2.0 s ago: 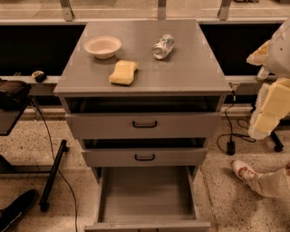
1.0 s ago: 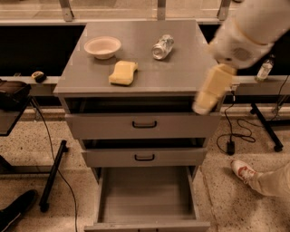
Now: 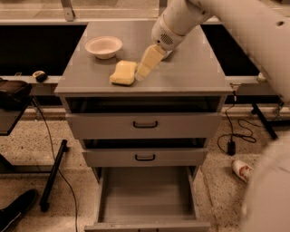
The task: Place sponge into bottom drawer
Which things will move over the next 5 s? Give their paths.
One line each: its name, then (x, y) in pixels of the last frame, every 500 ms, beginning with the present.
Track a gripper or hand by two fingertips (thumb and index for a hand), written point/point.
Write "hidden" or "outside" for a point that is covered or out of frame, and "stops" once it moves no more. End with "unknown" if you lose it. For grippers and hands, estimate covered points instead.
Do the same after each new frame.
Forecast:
yellow sponge: (124, 72) (124, 72) (124, 72) (121, 74) (119, 77) (140, 79) (163, 87) (175, 94) (167, 113) (158, 144) (156, 162)
robot gripper: (138, 79)/(153, 38) (127, 77)/(140, 41) (115, 85)/(127, 51) (113, 89)/(123, 58) (112, 89)/(119, 68) (135, 93)/(138, 65) (158, 105)/(161, 68) (169, 112)/(173, 75) (162, 130)/(166, 95) (152, 160)/(156, 127) (150, 178)/(155, 145)
human hand: outside outside (272, 153)/(271, 157) (276, 147)/(274, 156) (281, 158)/(279, 163) outside (288, 164)/(285, 169) (287, 158)/(284, 164) (284, 152)/(281, 157) (282, 147)/(278, 153) outside

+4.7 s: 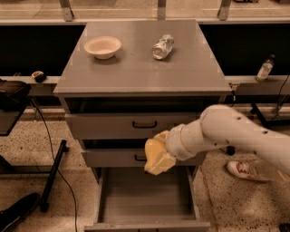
yellow sponge: (155, 156) (156, 165) (162, 189) (163, 201) (159, 203) (151, 199) (148, 200) (147, 201) (146, 200) (140, 198) (139, 198)
robot gripper: (150, 172)/(154, 139) (151, 181)/(156, 149) (154, 203)/(162, 175) (155, 213)/(165, 188) (150, 214)/(161, 191) (142, 209)/(153, 188) (140, 209)/(150, 189) (139, 210)/(149, 190) (138, 209)/(148, 189) (134, 209)/(141, 187) (133, 210)/(140, 184)

